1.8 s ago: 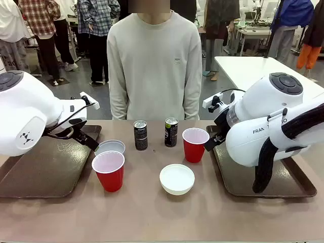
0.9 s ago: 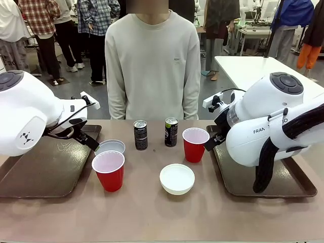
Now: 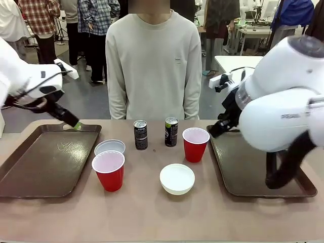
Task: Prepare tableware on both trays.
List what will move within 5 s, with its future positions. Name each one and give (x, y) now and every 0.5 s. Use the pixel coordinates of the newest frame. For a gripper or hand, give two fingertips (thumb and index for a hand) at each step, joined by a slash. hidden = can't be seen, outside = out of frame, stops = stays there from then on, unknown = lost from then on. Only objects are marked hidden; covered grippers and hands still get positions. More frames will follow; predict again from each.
black Pepsi can with green band: (171, 132) (171, 132) (171, 132) (171, 132) (171, 132) (171, 132) (171, 132) (171, 132) (171, 130) (197, 108) (235, 116)
hand on the right: outside outside outside outside outside outside (200, 105)/(206, 111) (164, 118)/(174, 127) (164, 127)/(170, 131) (189, 105)/(199, 105) (229, 117)/(243, 112)
robot's left gripper: (75, 129)/(56, 118) (50, 169)/(32, 157) (45, 134)/(34, 135) (5, 127)/(6, 142) outside outside outside (4, 131)/outside (87, 149)/(66, 143) (105, 148)/(84, 140) (106, 143)/(85, 135)
robot's right gripper: (235, 127)/(215, 138) (280, 172)/(253, 184) (272, 159)/(251, 156) outside/(320, 155) outside stops

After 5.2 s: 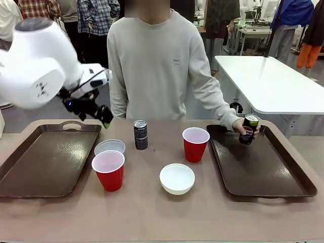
black soda can with white print: (141, 135) (141, 135) (141, 135) (141, 135) (141, 135) (141, 135) (143, 128) (139, 113) (127, 101) (106, 99) (62, 129)
hand on the left: outside outside outside outside (115, 114)/(112, 120) (133, 116)/(127, 129) (152, 126)/(145, 134) (148, 113)/(144, 119) (135, 98)/(132, 104) (113, 94)/(109, 99) (69, 124)/(53, 126)
hand on the right: (245, 134)/(259, 127) (242, 114)/(252, 113) outside outside outside outside outside outside outside outside outside
robot's left gripper: (108, 127)/(86, 119) (109, 132)/(88, 126) (103, 144)/(82, 139) (102, 152)/(92, 151) (105, 151)/(101, 150) (92, 139)/(91, 138) (57, 122)/(57, 122) (59, 131)/(59, 131) (60, 132)/(60, 132) (68, 136)/(63, 135) (70, 131)/(54, 126)

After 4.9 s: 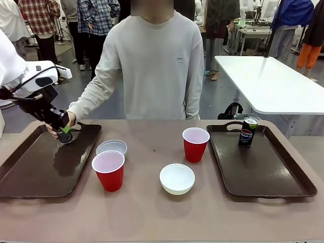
pale gray bowl: (112, 151) (112, 151) (112, 151) (112, 151) (112, 151) (112, 150) (117, 147) (103, 137) (68, 129) (49, 133) (50, 135)
red plastic cup: (109, 171) (109, 171) (109, 171) (109, 171) (109, 171) (109, 171) (109, 171) (109, 171) (109, 171) (111, 164) (123, 130)
hand on the left: (69, 126)/(53, 129) (68, 119)/(56, 115) (80, 120)/(72, 120) outside outside outside outside outside outside outside outside
hand on the right: outside outside outside outside outside outside outside (175, 117)/(179, 123) (142, 133)/(147, 143) (115, 149)/(125, 171) (129, 119)/(133, 142)
robot's left gripper: (69, 131)/(56, 127) (74, 142)/(54, 136) (96, 150)/(77, 146) (116, 143)/(98, 140) (109, 145)/(106, 145) (107, 144)/(104, 144) (105, 144)/(104, 144) (93, 131)/(92, 131) (48, 130)/(48, 130) (34, 130)/(34, 130) (35, 132)/(34, 132)

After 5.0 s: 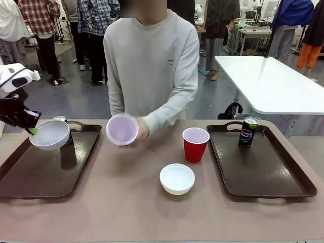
pale gray bowl: (50, 135) (53, 150) (56, 161) stops
red plastic cup: (123, 130) (140, 92) (164, 70) (218, 117) (239, 137) (237, 139) (236, 142) stops
hand on the right: (129, 119)/(133, 142) (136, 92)/(142, 105) (153, 79)/(161, 82) (204, 118)/(222, 116) outside outside outside outside outside outside outside
robot's left gripper: (35, 132)/(34, 132) (39, 144)/(38, 144) (46, 158)/(40, 156) (46, 156)/(37, 154) (54, 148)/(35, 146) (50, 123)/(43, 135) outside outside stops
robot's right gripper: outside outside outside outside outside outside outside outside outside (303, 165)/(274, 150) (238, 169)/(207, 162)

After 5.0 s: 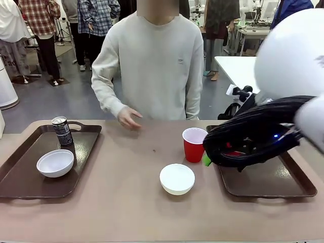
red plastic cup: (195, 145) (196, 144) (188, 129) (157, 71) (146, 60) (105, 99) (82, 126) stops
hand on the left: (142, 116)/(141, 126) (173, 128)/(174, 141) (184, 125)/(186, 138) (167, 77)/(164, 84) (159, 67)/(157, 72) (116, 99)/(103, 106) (95, 128)/(81, 126) (81, 109)/(76, 108) outside outside outside
robot's right gripper: (238, 169)/(207, 162) (255, 162)/(223, 155) outside/(297, 131) (319, 145)/(286, 134) (317, 146)/(286, 136) (262, 143)/(242, 157) (260, 142)/(241, 155) (212, 153)/(193, 168) (204, 164)/(182, 176) (209, 170)/(184, 173) (193, 170)/(186, 171)

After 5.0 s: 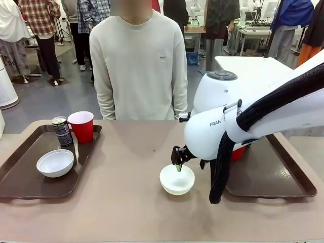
white bowl: (177, 179) (177, 179) (177, 178) (213, 176) (257, 168) (259, 164) (253, 165) (251, 171) stops
robot's right gripper: (193, 170)/(186, 171) (190, 176)/(190, 176) (190, 174)/(189, 174) (219, 167)/(218, 167) (270, 155)/(269, 156) (264, 153)/(263, 154) (253, 161)/(253, 161) (260, 158)/(252, 168) (268, 152)/(260, 160) (289, 147)/(279, 159) (295, 154)/(286, 167)

